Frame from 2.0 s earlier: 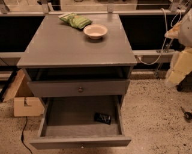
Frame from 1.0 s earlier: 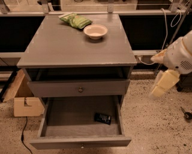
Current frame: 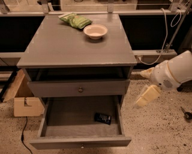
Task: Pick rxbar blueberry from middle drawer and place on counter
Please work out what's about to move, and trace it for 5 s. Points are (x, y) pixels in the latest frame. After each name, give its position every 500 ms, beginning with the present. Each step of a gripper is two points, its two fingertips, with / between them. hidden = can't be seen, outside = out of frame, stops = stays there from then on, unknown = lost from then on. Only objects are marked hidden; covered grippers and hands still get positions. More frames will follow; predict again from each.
white gripper with yellow fingers: (140, 73)/(135, 107) (134, 80)/(128, 113) (128, 87)/(121, 119) (126, 92)/(118, 123) (121, 99)/(114, 128) (116, 102)/(110, 131) (108, 102)/(104, 129) (105, 102)/(102, 128) (102, 102)/(100, 128) (100, 104)/(99, 129) (101, 105)/(99, 130)

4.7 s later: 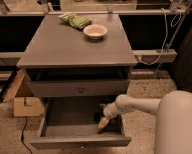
dark blue rxbar blueberry: (103, 119) (103, 119) (103, 119) (103, 119) (103, 119) (103, 118) (104, 118) (107, 115) (109, 114) (109, 114) (109, 110)
white gripper with yellow fingers: (100, 105)/(98, 130) (101, 105)/(100, 130) (103, 106)/(101, 130) (104, 108)/(103, 129) (103, 111)/(103, 126) (103, 113)/(102, 123) (104, 113)/(103, 122) (106, 110)/(106, 120) (107, 110)/(107, 120) (108, 109)/(108, 119) (108, 105)/(108, 116)

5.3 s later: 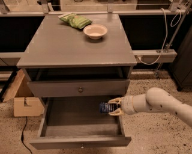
dark blue rxbar blueberry: (110, 108) (111, 102) (111, 94) (112, 88) (113, 84) (112, 70) (110, 56) (106, 49) (104, 43) (104, 45) (104, 47)
white gripper with yellow fingers: (108, 102)/(109, 114) (109, 96)/(110, 108) (109, 88)/(110, 101) (110, 82)/(111, 95) (111, 78)/(112, 91) (110, 63)/(110, 76) (109, 49)/(109, 61) (105, 43)/(105, 53) (104, 37)/(103, 47) (106, 32)/(102, 49) (108, 26)/(102, 52)

